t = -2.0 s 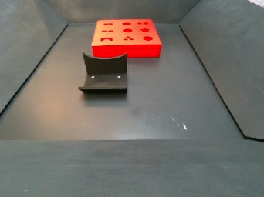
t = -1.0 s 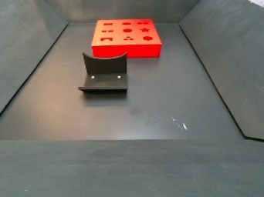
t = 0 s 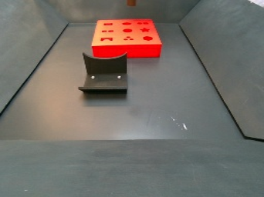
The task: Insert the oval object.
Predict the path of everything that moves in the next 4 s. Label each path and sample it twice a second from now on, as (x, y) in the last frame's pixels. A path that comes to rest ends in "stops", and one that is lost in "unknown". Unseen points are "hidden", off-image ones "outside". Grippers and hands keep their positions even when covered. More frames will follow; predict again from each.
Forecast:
brown oval peg: (131, 2) (129, 3) (126, 5) (126, 8) (126, 9) (125, 10) (124, 11) stops

